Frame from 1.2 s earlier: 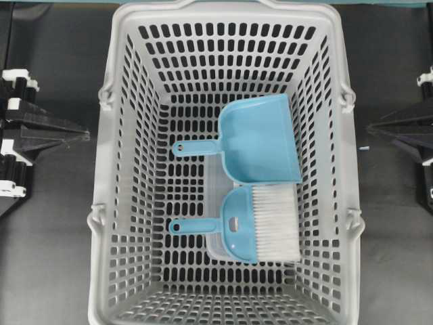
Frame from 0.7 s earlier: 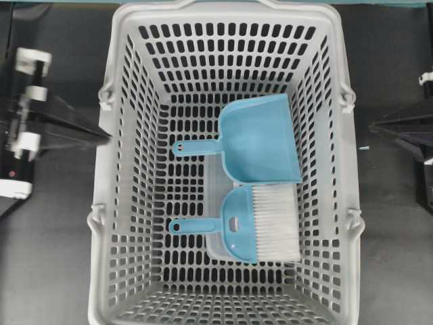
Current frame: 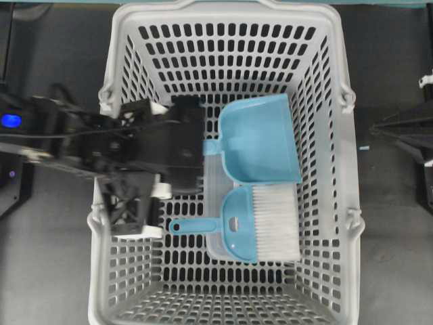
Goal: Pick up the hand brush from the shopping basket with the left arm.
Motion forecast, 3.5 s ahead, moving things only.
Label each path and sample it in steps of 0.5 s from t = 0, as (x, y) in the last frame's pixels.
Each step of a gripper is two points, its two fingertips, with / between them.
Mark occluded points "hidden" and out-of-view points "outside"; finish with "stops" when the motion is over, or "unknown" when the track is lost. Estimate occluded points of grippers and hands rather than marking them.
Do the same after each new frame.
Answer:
blue dustpan: (249, 142) (249, 142) (249, 142) (249, 142) (249, 142) (245, 139) (235, 132) (225, 125)
robot's left gripper: (188, 187)/(187, 192) (196, 180)/(196, 217) (199, 197)/(201, 247) (193, 197)/(195, 244) (196, 198)/(198, 244) (196, 207)/(198, 237) (198, 216)/(198, 232) (202, 214)/(201, 231)
robot's right gripper: (386, 141)/(385, 131) (388, 143)/(387, 133) (395, 141)/(394, 131) stops

